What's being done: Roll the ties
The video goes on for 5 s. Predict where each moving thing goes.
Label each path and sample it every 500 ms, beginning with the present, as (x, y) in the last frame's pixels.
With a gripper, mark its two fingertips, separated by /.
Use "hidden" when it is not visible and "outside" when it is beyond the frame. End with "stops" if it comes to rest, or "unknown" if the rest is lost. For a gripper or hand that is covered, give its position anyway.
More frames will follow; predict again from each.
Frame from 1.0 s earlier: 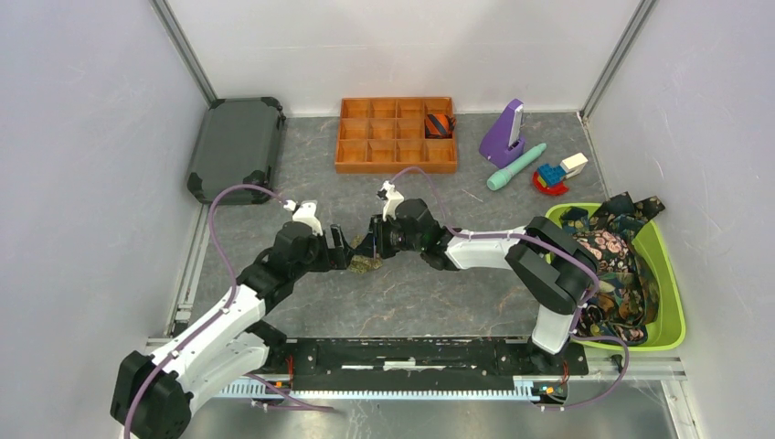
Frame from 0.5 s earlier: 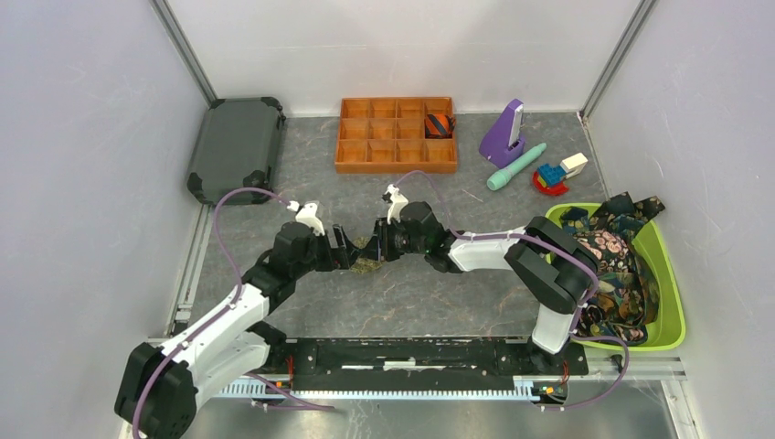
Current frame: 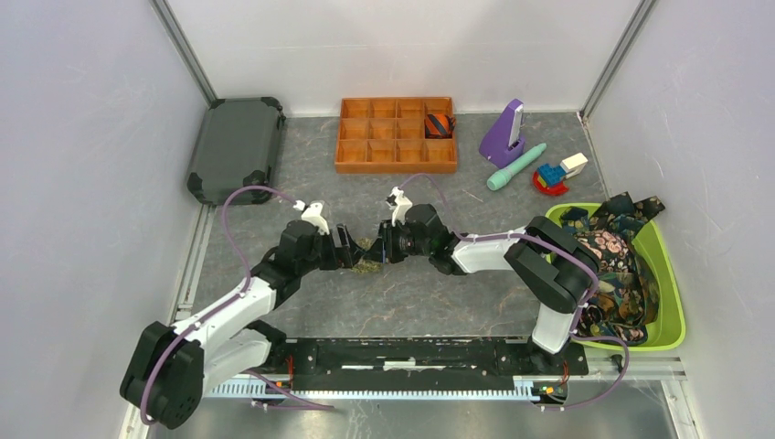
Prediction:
rolled olive patterned tie: (367, 256) (369, 256) (372, 254) (374, 251) (376, 249) (376, 247) (371, 223) (368, 173) (360, 127) stops
robot's left gripper: (340, 251)/(364, 251) (344, 252)/(366, 251) (353, 256)/(372, 254) (363, 255)/(379, 252) (370, 251)/(379, 249) (370, 251)/(379, 248) (364, 232)/(374, 229) (360, 168)/(371, 164) (354, 129)/(364, 125) (349, 122)/(360, 118) (348, 133)/(359, 129)
robot's right gripper: (365, 255)/(368, 254) (370, 258)/(373, 257) (374, 260)/(376, 259) (383, 268)/(385, 267) (384, 264)/(386, 264) (397, 259)/(400, 258) (420, 258)/(425, 256) (431, 256)/(436, 255) (437, 256)/(442, 255) (436, 262)/(440, 261) (434, 264)/(438, 262)

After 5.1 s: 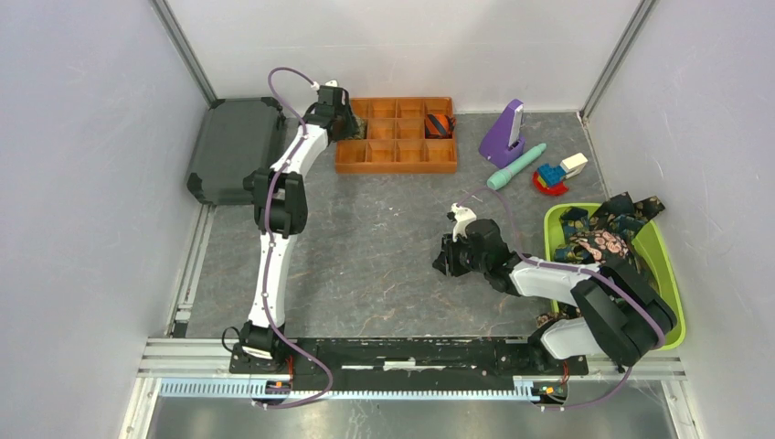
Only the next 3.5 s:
robot's left gripper: (348, 134)/(359, 131) (352, 135)/(363, 130) (347, 137)/(368, 128) (340, 136)/(365, 126) (326, 137)/(353, 128) (320, 143)/(352, 136) (300, 209)/(333, 203) (288, 250)/(319, 245)
robot's right gripper: (434, 264)/(438, 262) (433, 265)/(437, 263) (432, 266)/(436, 264) (432, 265)/(436, 263) (432, 265)/(436, 263) (432, 252)/(440, 248) (439, 220)/(467, 205) (463, 222)/(494, 209)

